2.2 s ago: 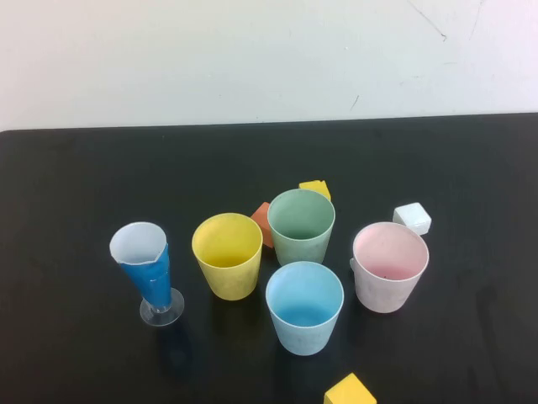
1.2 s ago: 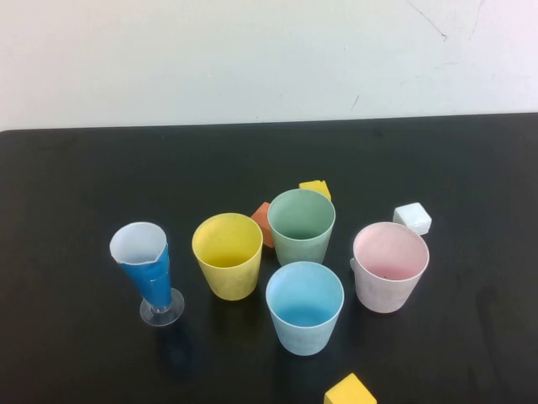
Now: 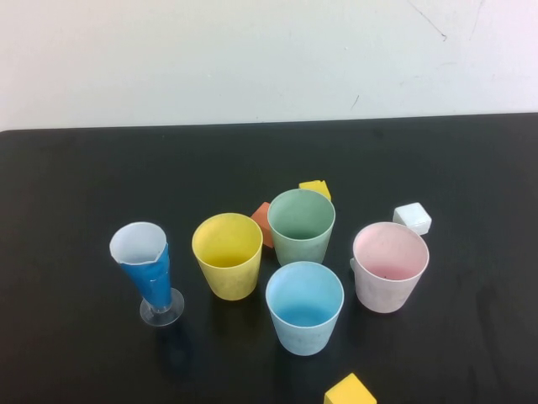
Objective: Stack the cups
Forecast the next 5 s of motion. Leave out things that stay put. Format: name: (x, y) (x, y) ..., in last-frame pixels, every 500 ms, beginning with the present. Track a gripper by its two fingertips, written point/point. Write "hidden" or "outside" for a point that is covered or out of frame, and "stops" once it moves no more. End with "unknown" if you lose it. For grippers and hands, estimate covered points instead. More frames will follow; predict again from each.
yellow cup: (228, 255) (228, 255) (228, 255) (228, 255) (228, 255) (228, 255) (228, 255) (235, 257) (251, 250) (271, 230) (292, 209)
robot's left gripper: outside outside outside (123, 197)/(123, 197) (258, 156)/(275, 163) (227, 186)/(265, 203) (220, 188)/(259, 201) (220, 221)/(251, 232) (242, 232)/(243, 232) (245, 153)/(246, 154) (293, 176)/(294, 177)

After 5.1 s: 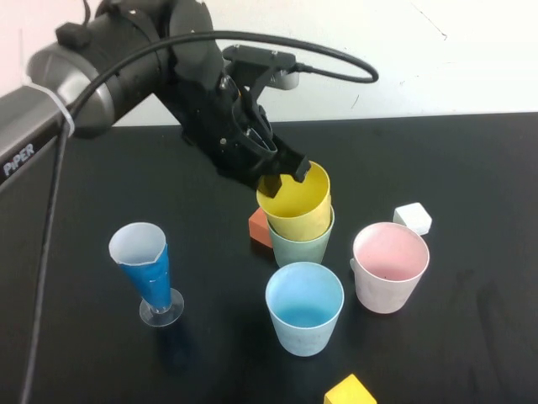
yellow cup: (296, 205) (297, 214) (298, 221) stops
pink cup: (390, 267) (390, 267) (390, 267) (390, 267) (390, 267) (390, 267) (410, 262) (388, 241) (353, 247) (333, 277) (326, 265)
light blue cup: (304, 307) (304, 307) (304, 307) (304, 307) (304, 307) (304, 307) (304, 307) (304, 307) (308, 307) (315, 307) (321, 277)
robot's left gripper: (290, 183)/(291, 184) (268, 179)/(296, 187) (248, 110)/(248, 110) (173, 262)/(173, 262) (113, 360)/(114, 361) (114, 369)/(114, 369) (109, 372)/(110, 372) (108, 373)/(109, 374) (99, 377)/(99, 378) (93, 396)/(93, 396) (92, 400)/(92, 400)
robot's right gripper: outside outside outside outside (533, 292)/(533, 292) (437, 240)/(455, 203) (409, 271)/(416, 261) (410, 185)/(410, 183) (336, 259)/(337, 255) (323, 277)/(331, 255) (327, 279)/(329, 276)

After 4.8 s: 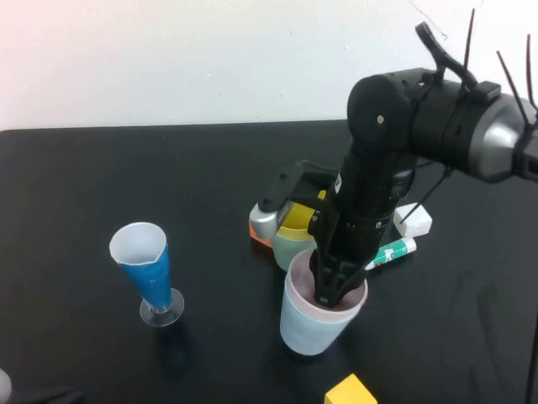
pink cup: (322, 295) (330, 208) (321, 164) (301, 198) stops
light blue cup: (319, 307) (323, 218) (316, 175) (301, 209) stops
robot's left gripper: (93, 396)/(93, 397) outside outside outside outside outside stops
robot's right gripper: (327, 302)/(331, 292) (334, 175)/(336, 170) (321, 162)/(323, 158) (315, 147)/(321, 136) (292, 128)/(297, 116) (454, 166)/(454, 166) outside outside outside outside outside

